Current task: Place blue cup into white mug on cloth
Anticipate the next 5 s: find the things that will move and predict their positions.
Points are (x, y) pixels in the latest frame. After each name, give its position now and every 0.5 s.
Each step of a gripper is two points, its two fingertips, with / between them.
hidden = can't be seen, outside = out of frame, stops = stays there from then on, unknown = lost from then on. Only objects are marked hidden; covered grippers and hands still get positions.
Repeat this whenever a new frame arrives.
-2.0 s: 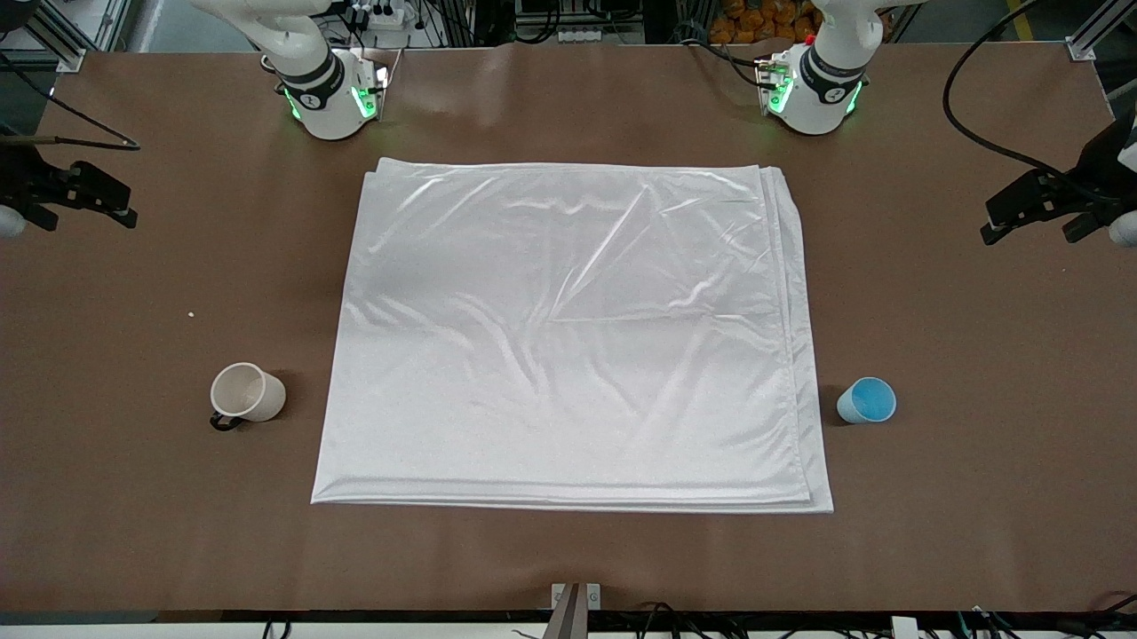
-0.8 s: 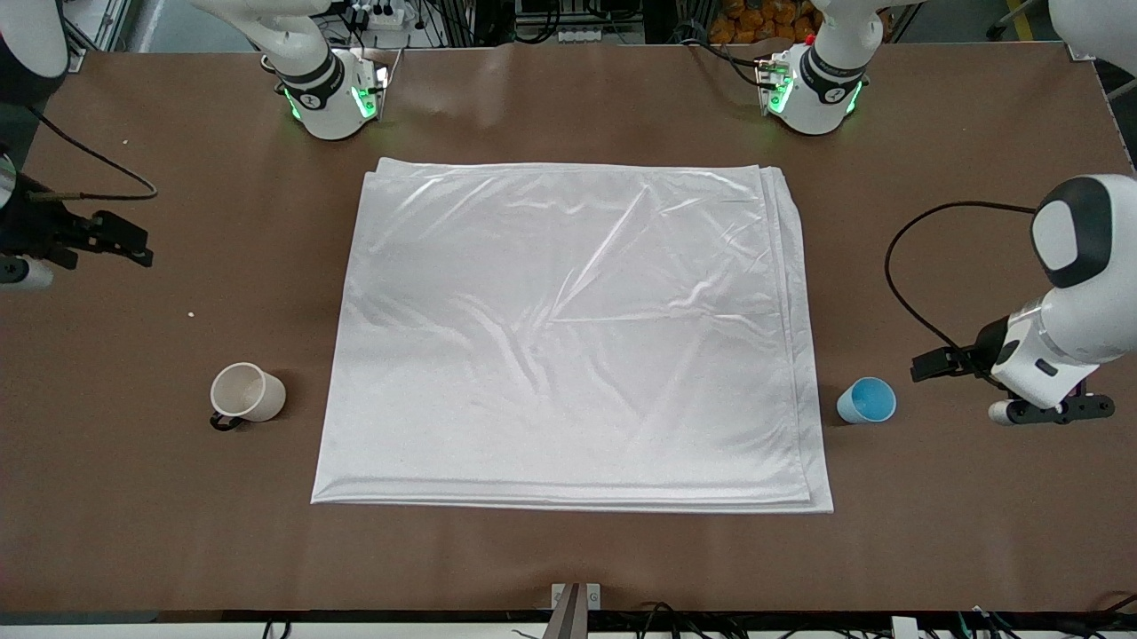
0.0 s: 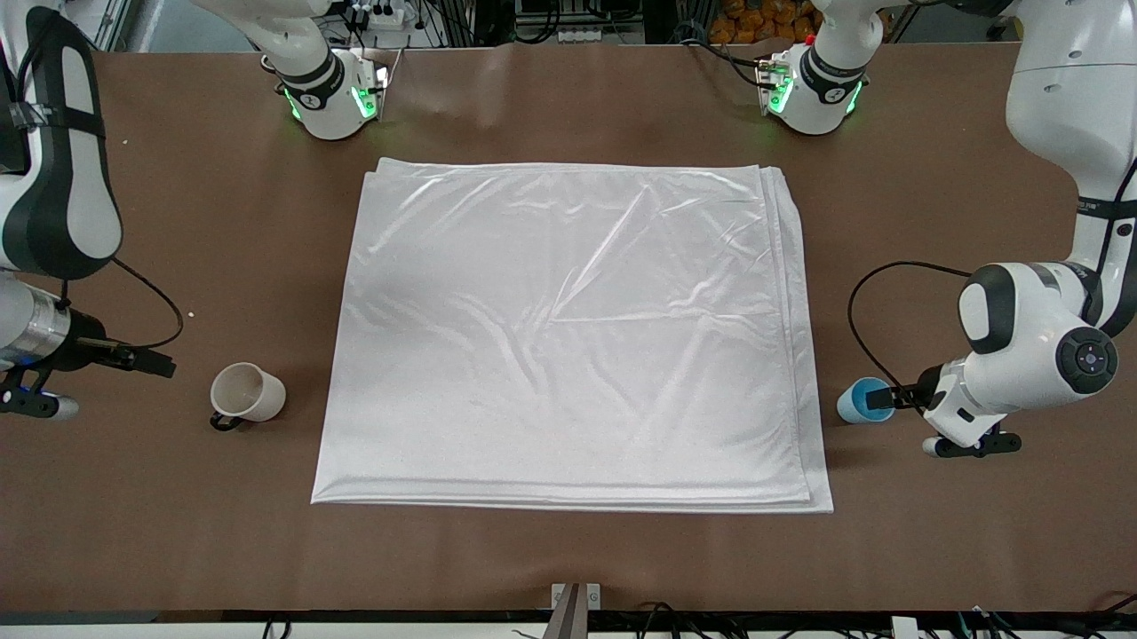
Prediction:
white mug with black handle: (247, 394) (247, 394) (247, 394) (247, 394) (247, 394) (247, 392) (250, 387) (274, 392) (332, 390) (401, 378) (466, 350)
blue cup: (867, 401) (867, 401) (867, 401) (870, 403) (878, 406) (890, 401) (887, 382) (867, 362) (895, 330) (913, 323) (871, 311)
robot's left gripper: (870, 405)/(918, 400) (871, 400)/(917, 394) (868, 405)/(900, 401) (877, 406)/(879, 405) (885, 411)/(887, 411) (899, 408)/(901, 408) (899, 391)/(901, 391) (878, 370)/(881, 370) (907, 339)/(910, 339) (927, 330)/(929, 330) (892, 320)/(895, 320)
robot's right gripper: (115, 359)/(169, 371) (124, 385)/(168, 411) (138, 400)/(175, 431) (179, 397)/(215, 427) (198, 399)/(233, 427) (213, 409)/(231, 421) (227, 410)/(234, 415) (254, 420)/(262, 424) (310, 417)/(318, 422) (376, 399)/(383, 406) (449, 371)/(456, 378)

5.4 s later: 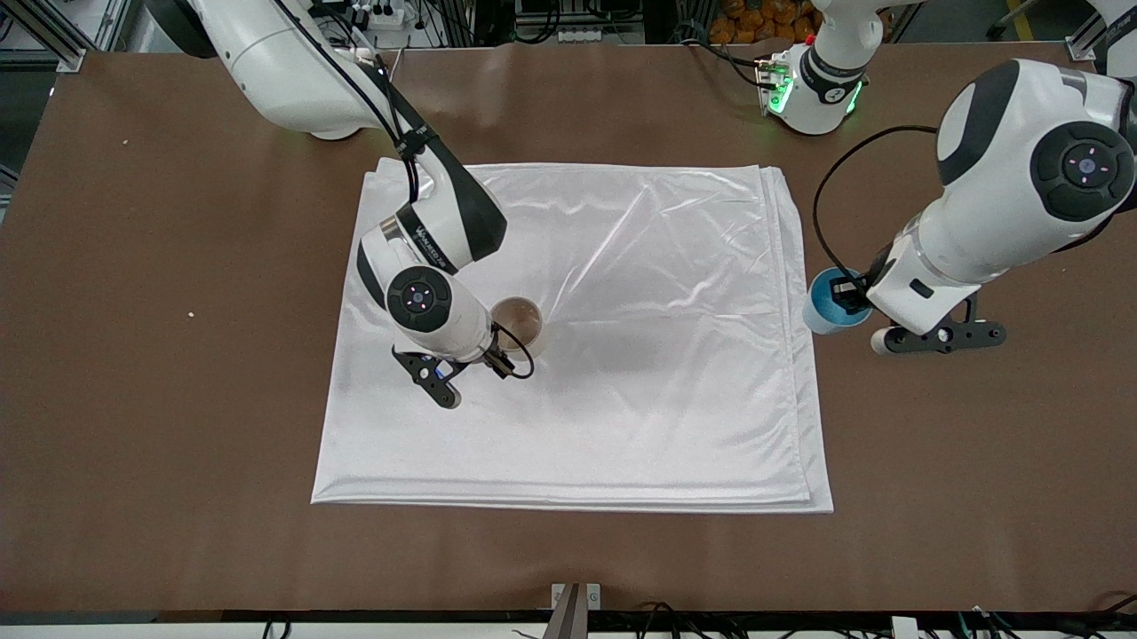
white mug with black handle: (517, 328) (530, 328) (543, 327) (556, 327) stops
blue cup: (837, 302) (788, 295) (738, 289) (689, 282) (644, 285) (598, 288) (552, 291) (552, 307) (555, 317) stops
robot's left gripper: (850, 308)/(852, 308) (813, 296)/(815, 296) (768, 292)/(771, 291) (704, 286)/(707, 286) (638, 270)/(640, 269) (589, 280)/(592, 280) (566, 294)/(568, 294) (566, 310)/(568, 310) (560, 312)/(572, 311) (541, 319)/(592, 314) (656, 297)/(722, 288)
robot's right gripper: (488, 349)/(496, 356) (520, 340)/(527, 348) (524, 337)/(531, 345) (516, 330)/(536, 353) (451, 358)/(482, 395) (315, 385)/(359, 409) (263, 397)/(311, 407) (256, 368)/(306, 376) (261, 321)/(310, 327) (211, 281)/(266, 283) (154, 289)/(217, 288)

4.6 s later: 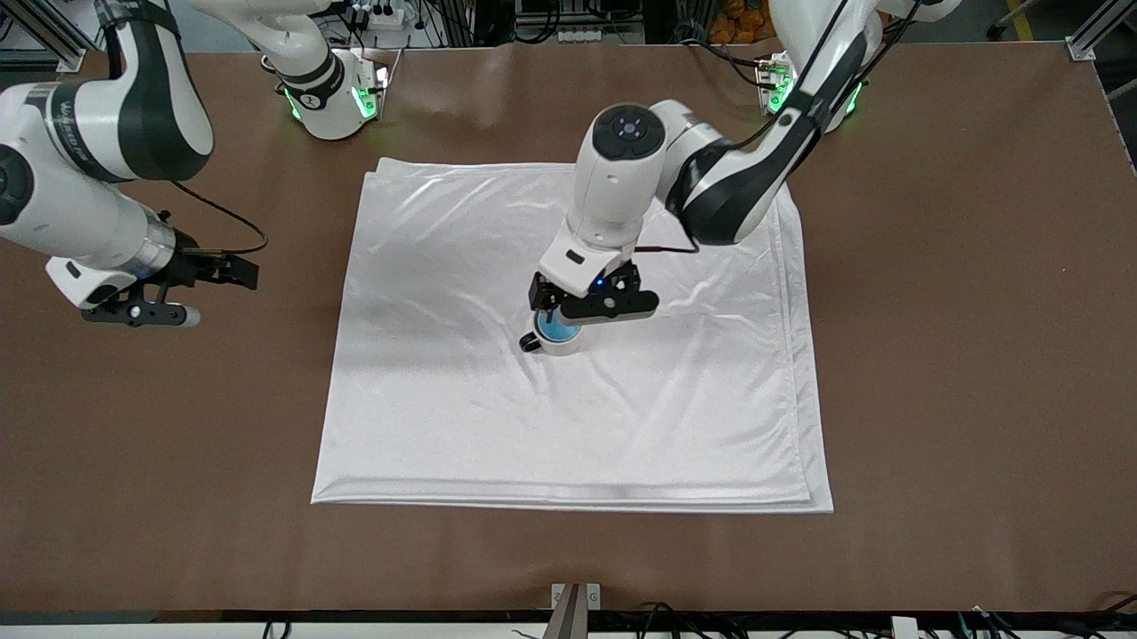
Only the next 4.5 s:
robot's left gripper: (549, 317)/(604, 311) (689, 291)/(757, 283) (855, 279)/(927, 276) (898, 267)/(969, 263) (921, 256)/(995, 256) (929, 255)/(1003, 254) (940, 255)/(1013, 253) (944, 256)/(1018, 254) (962, 259)/(1036, 254) (968, 258)/(1041, 252)
robot's right gripper: (195, 281)/(252, 283) (143, 286)/(208, 285) (106, 270)/(172, 265) (98, 264)/(170, 257) (86, 265)/(159, 259) (60, 262)/(132, 260) stops

